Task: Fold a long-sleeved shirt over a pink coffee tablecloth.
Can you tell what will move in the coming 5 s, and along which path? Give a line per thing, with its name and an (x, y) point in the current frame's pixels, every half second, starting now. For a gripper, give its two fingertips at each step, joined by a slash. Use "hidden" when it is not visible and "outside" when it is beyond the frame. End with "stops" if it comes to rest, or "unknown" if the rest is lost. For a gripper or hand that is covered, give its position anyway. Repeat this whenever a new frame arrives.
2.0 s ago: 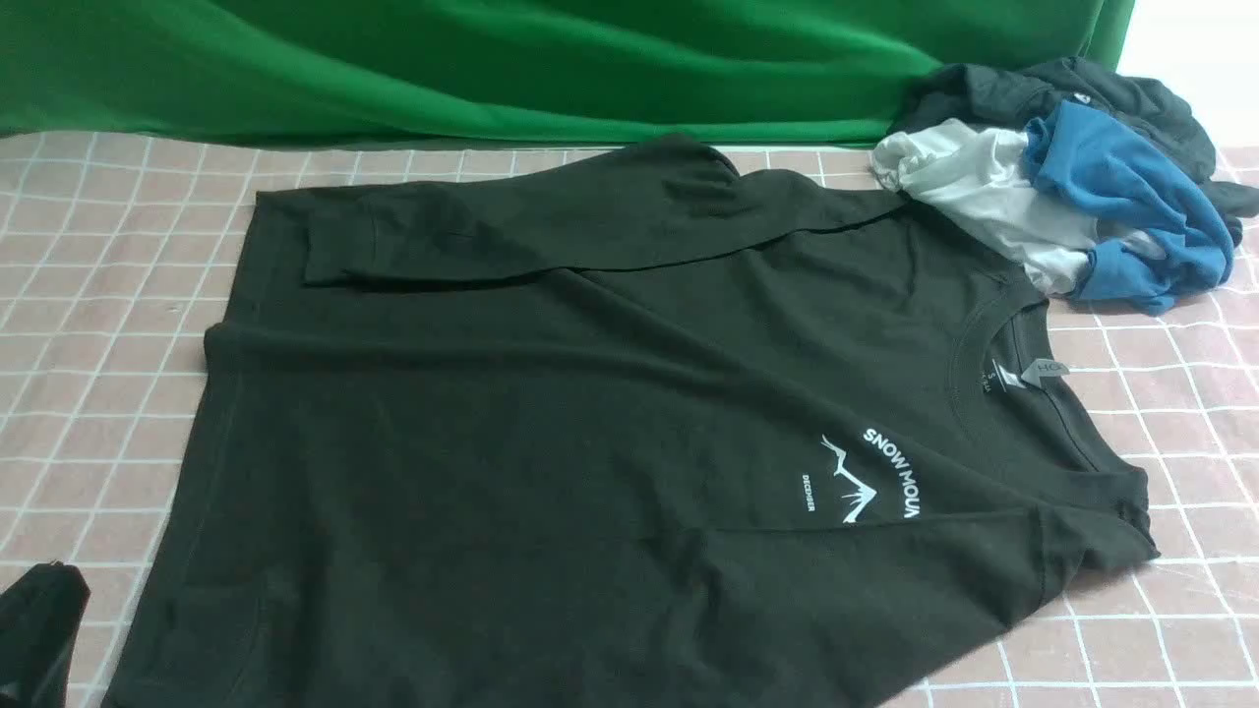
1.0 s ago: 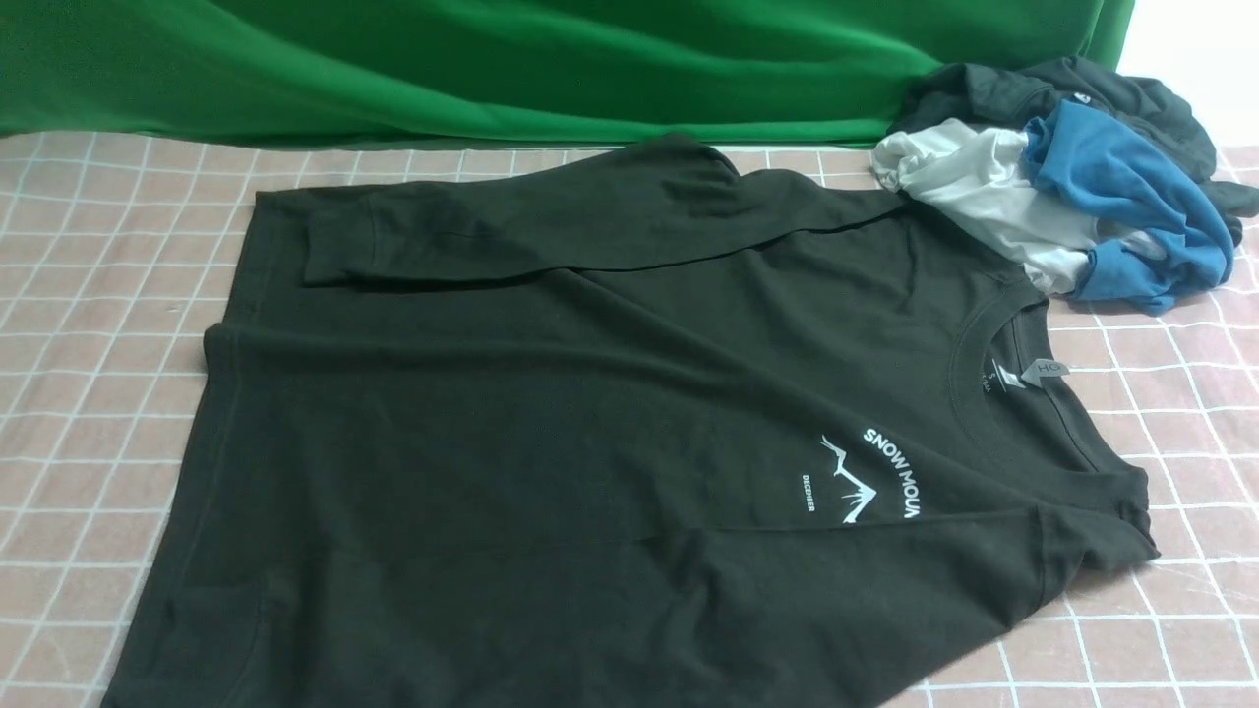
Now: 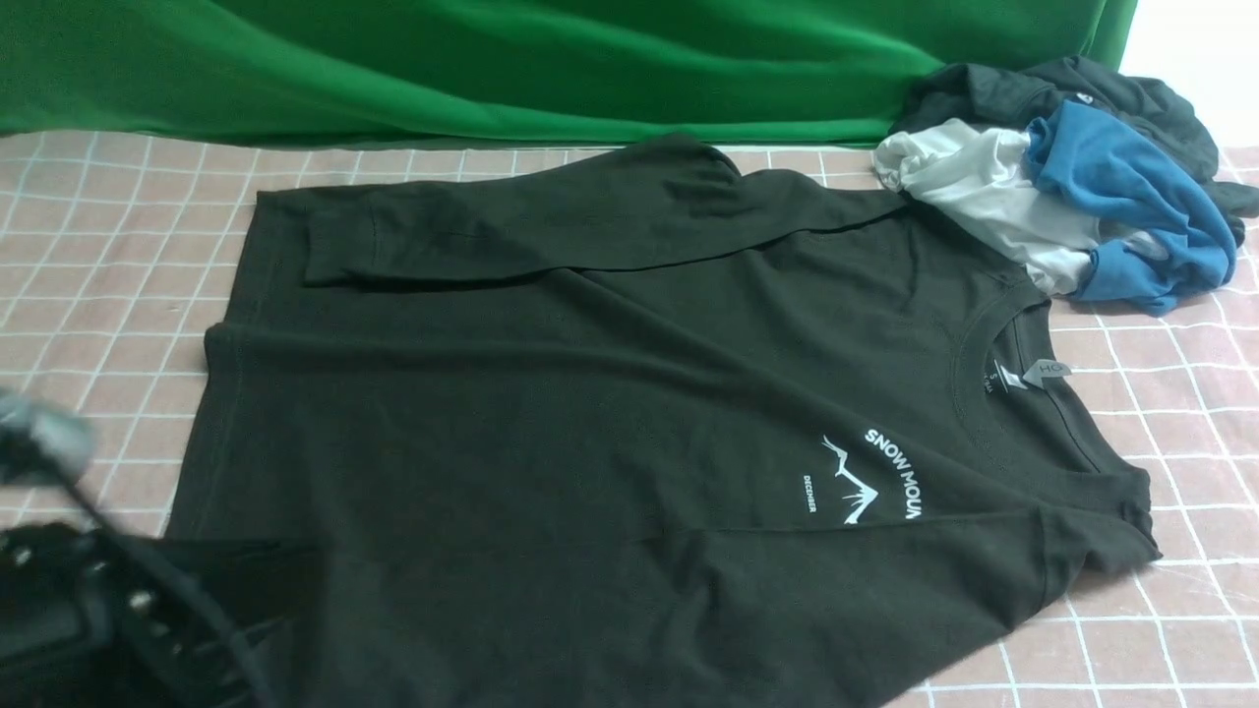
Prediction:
robot's left gripper: (299, 572)/(302, 574) (344, 560)/(346, 562) (241, 601)/(244, 602) (235, 561)/(249, 593) (252, 576)/(257, 625) (265, 610)/(265, 635) (248, 540)/(248, 542) (263, 561)/(265, 602) (280, 564)/(279, 620) (268, 600)/(268, 607) (245, 484)/(245, 490)
robot's right gripper: outside (1257, 640)/outside outside outside outside outside outside outside outside outside outside

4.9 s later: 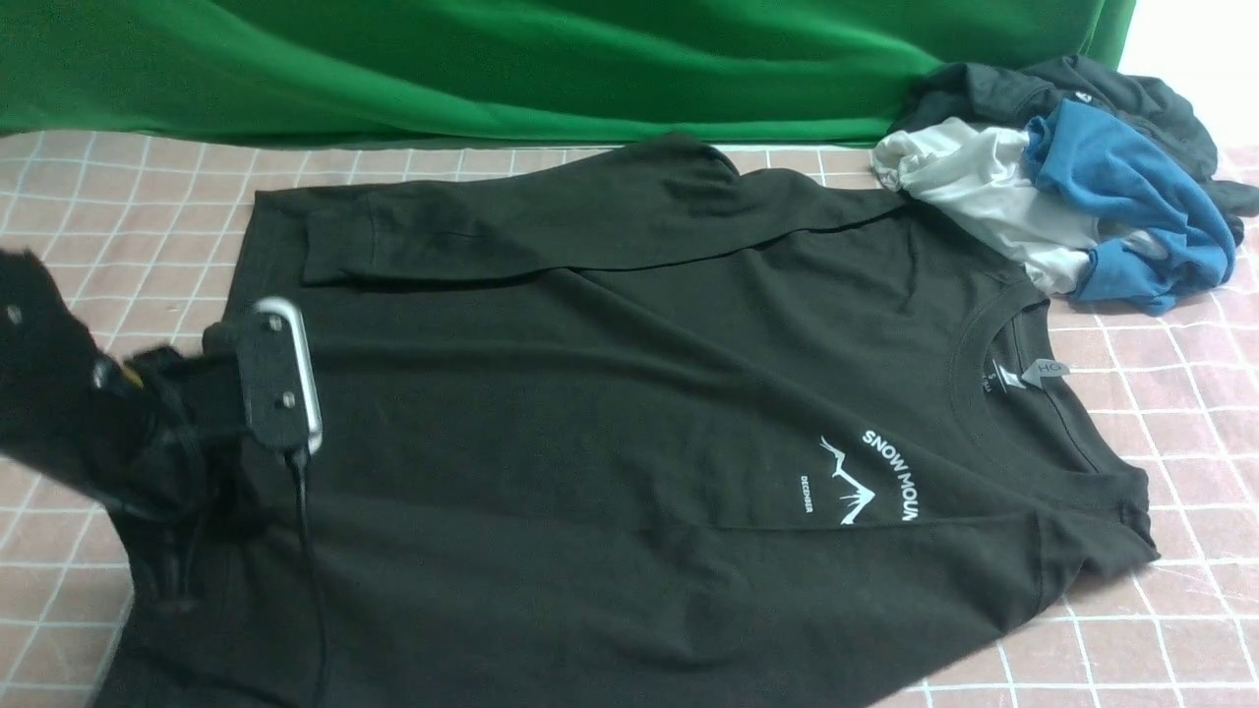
robot's left gripper: (247, 521)/(247, 527) (241, 349)/(243, 355) (282, 329)/(284, 334) (285, 333)/(307, 367) (277, 297)/(293, 319) (319, 268)/(322, 276) (347, 247)/(357, 298) (352, 236)/(357, 253) (337, 243)/(338, 249) (263, 257)/(263, 263) (228, 406)/(226, 417)
robot's right gripper: outside (1090, 699)/(1107, 632) (1069, 654)/(1092, 597) (1098, 525)/(1133, 472) (1088, 403)/(1157, 320) (1131, 222)/(1223, 138) (1112, 197)/(1207, 116) (1105, 197)/(1200, 118) (1105, 196)/(1200, 119) (1107, 199)/(1201, 122) (1092, 248)/(1184, 172)

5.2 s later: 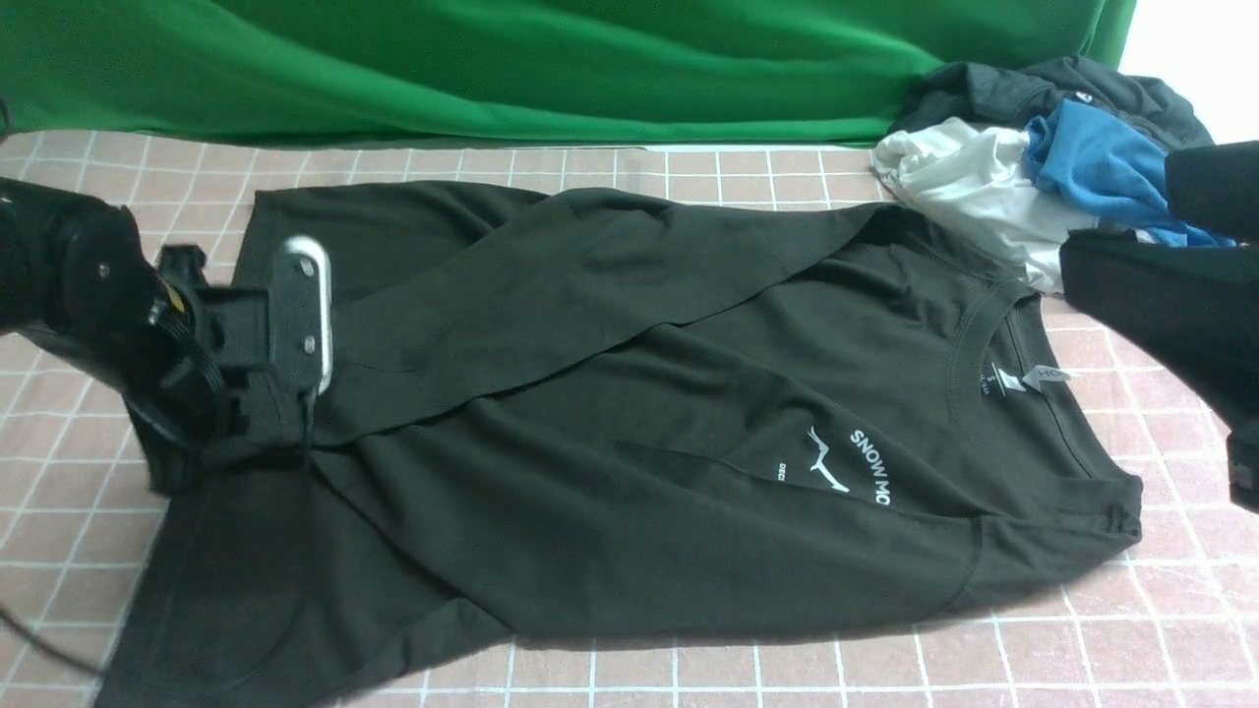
black long-sleeved shirt: (606, 433) (606, 433) (606, 433) (606, 433) (606, 433) (610, 431) (628, 422) (632, 420) (635, 417) (633, 444) (636, 476)
robot's left gripper: (231, 384)/(229, 423) (235, 346)/(296, 407) outside (214, 664)/outside (191, 690)/outside (201, 654)/(198, 668) (188, 600)/(188, 606) (217, 577)/(219, 582) (216, 532)/(219, 537) (190, 544)/(193, 549) (70, 689)/(73, 695)
robot's right gripper: (1089, 254)/(1180, 179) (1072, 299)/(1156, 221) (1060, 340)/(1139, 257) (1048, 332)/(1127, 246) (930, 414)/(1002, 332) (881, 444)/(949, 363) (1012, 355)/(1041, 328) (969, 570)/(993, 506) (967, 639)/(979, 566) (993, 579)/(995, 572) outside

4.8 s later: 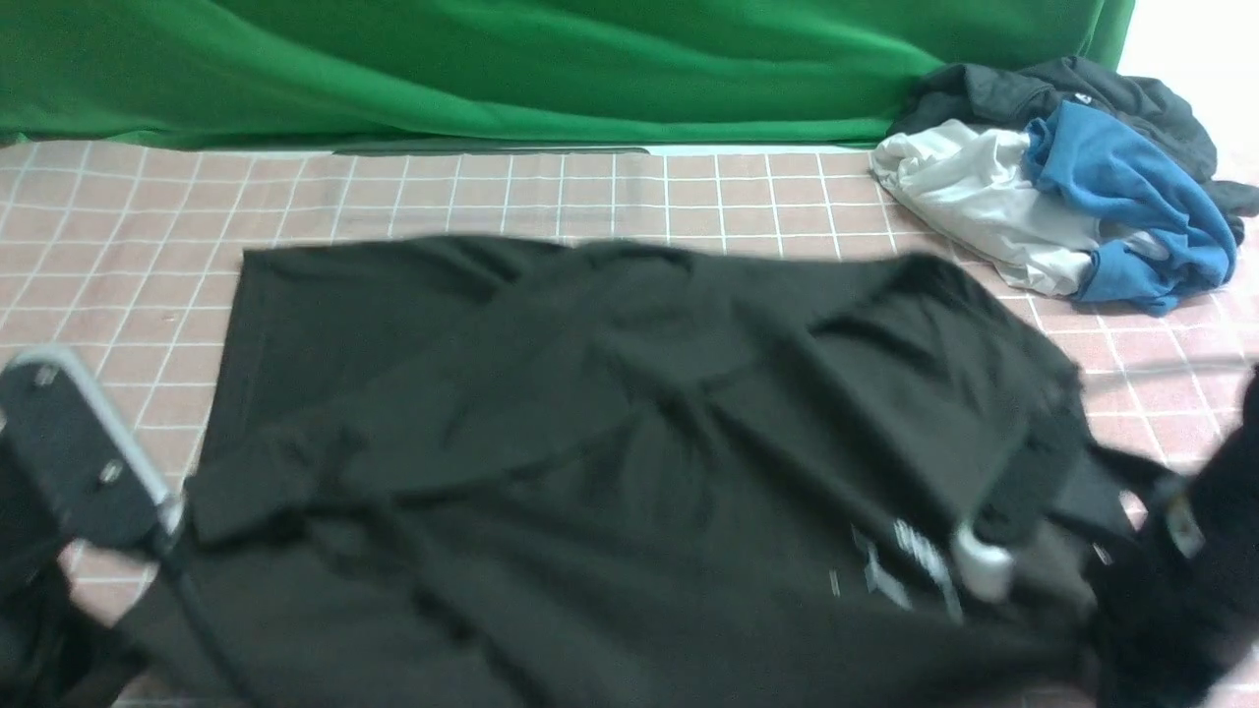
black long-sleeved shirt: (629, 484) (647, 465) (653, 418) (663, 372) (666, 376) (667, 378) (667, 378) (667, 378) (665, 378) (663, 378) (778, 393)
robot's left gripper: (116, 652)/(119, 657) (105, 495)/(110, 500) (154, 288)/(159, 290) (213, 235)/(217, 237) (225, 206)/(261, 229) (298, 190)/(308, 193) (383, 412)/(386, 414) (246, 388)/(249, 391) (241, 387)/(245, 390) (246, 406)/(250, 409) (246, 405)/(249, 408)
robot's right gripper: (1098, 674)/(1099, 670) (1015, 541)/(1018, 538) (978, 332)/(981, 330) (958, 280)/(961, 278) (916, 223)/(967, 191) (692, 312)/(696, 308) (797, 233)/(805, 228) (1079, 395)/(1173, 388) (1035, 407)/(1117, 408) (1016, 409)/(1026, 408) outside

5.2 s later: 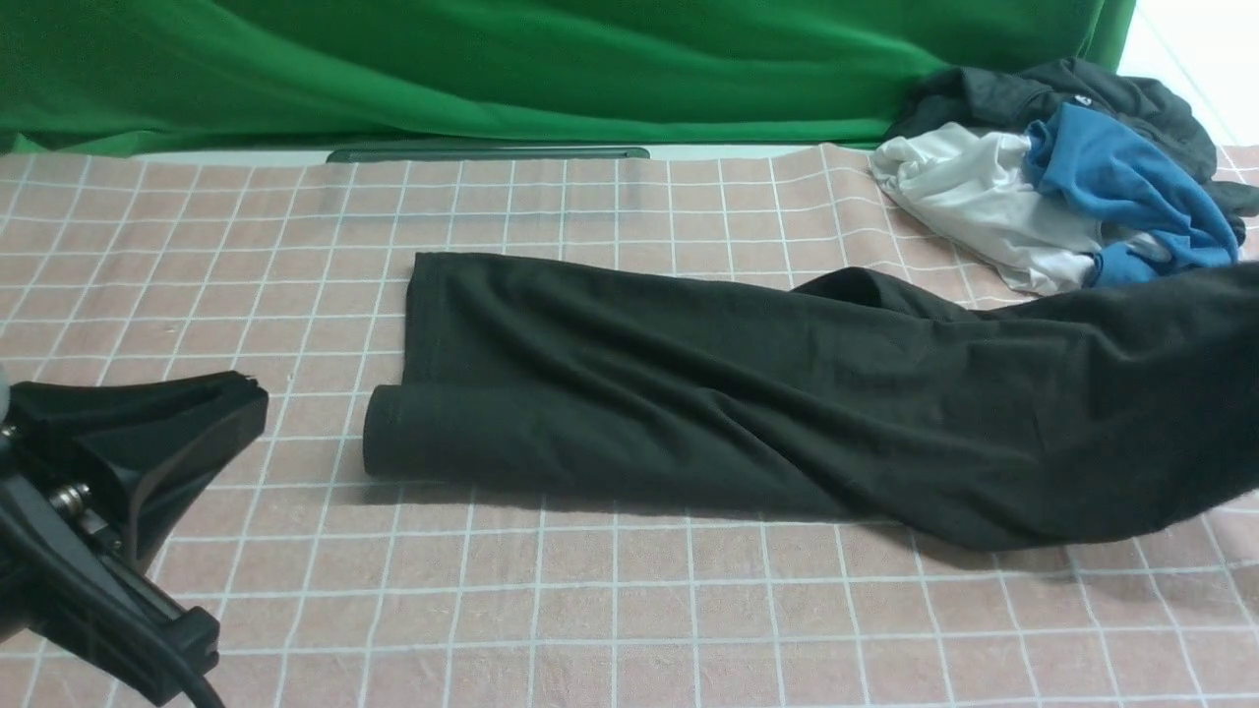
black long-sleeved shirt: (824, 399) (731, 342) (635, 347) (599, 373) (597, 385) (595, 391) (593, 393) (591, 394) (589, 398) stops
robot's left gripper: (246, 405)/(249, 408) (204, 338)/(208, 340) (200, 334)/(204, 336) (200, 334)/(204, 336) (199, 335)/(203, 337) (258, 337)/(262, 338) (256, 334)/(260, 336) (246, 360)/(250, 362) (397, 316)/(399, 317) (385, 459)/(388, 460) (272, 417)/(274, 418)
robot's right gripper: outside (878, 41)/(889, 43) (508, 160)/(519, 161) (366, 251)/(391, 250) (390, 153)/(437, 150) (637, 386)/(639, 385) (491, 508)/(494, 506) (516, 283)/(525, 277) (571, 311)/(592, 299) (663, 290)/(687, 280) (561, 292)/(596, 258)

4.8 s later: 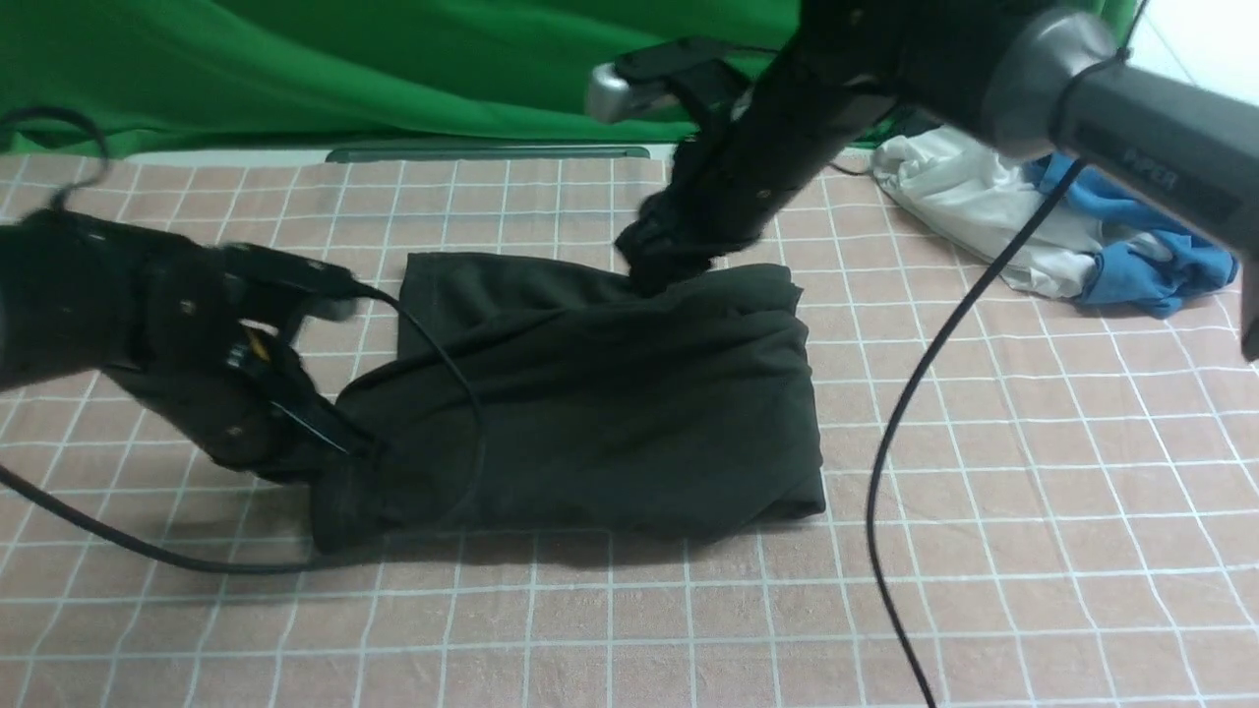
black long-sleeved shirt: (584, 405) (584, 405) (584, 403) (584, 403) (583, 364) (583, 364) (584, 378) stops
robot's left gripper: (311, 466)/(313, 467) (280, 352)/(283, 353) (304, 352)/(307, 352) (306, 361)/(308, 361) (306, 360)/(308, 361) (306, 351)/(308, 352) (299, 218)/(302, 220) (55, 479)/(60, 482) (129, 551)/(133, 554) (137, 560)/(141, 562) (135, 560)/(139, 562)
robot's right gripper: (627, 294)/(652, 280) (554, 347)/(584, 285) (561, 376)/(573, 323) (558, 352)/(559, 345) (577, 258)/(580, 252) (604, 258)/(638, 208) (848, 130)/(868, 115) (1075, 269)/(1107, 258) (1254, 410)/(1257, 409) outside outside

